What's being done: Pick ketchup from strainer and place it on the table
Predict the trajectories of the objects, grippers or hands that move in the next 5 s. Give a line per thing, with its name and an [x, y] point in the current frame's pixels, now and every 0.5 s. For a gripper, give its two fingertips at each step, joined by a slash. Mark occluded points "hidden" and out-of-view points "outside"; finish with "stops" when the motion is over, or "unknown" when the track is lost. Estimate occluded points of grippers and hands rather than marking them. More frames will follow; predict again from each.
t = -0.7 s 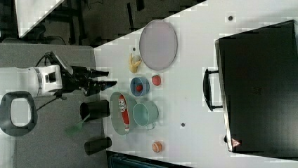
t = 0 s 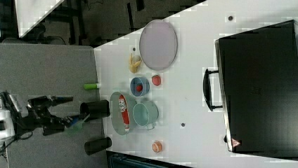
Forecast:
red ketchup bottle: [124, 112] [124, 112] [124, 112] [124, 112] [124, 112] [124, 112] [124, 112] [118, 112] [105, 113] [96, 112] [106, 102]
robot gripper: [79, 118]/[73, 99] [82, 120]/[76, 110] [86, 122]/[80, 120] [101, 119]/[96, 118] [117, 116]/[111, 115] [126, 113]/[120, 113] [128, 111]/[123, 110] [122, 110]/[118, 110] [109, 112]/[105, 112] [100, 111]/[96, 110] [111, 101]/[107, 101]

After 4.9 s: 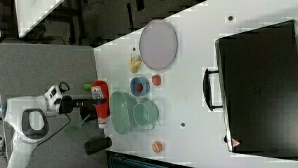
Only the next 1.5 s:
red ketchup bottle: [101, 103] [122, 101] [143, 99] [161, 97]
robot gripper: [106, 101]/[102, 101] [128, 100]/[123, 100] [150, 99]/[145, 98] [169, 98]/[163, 97]

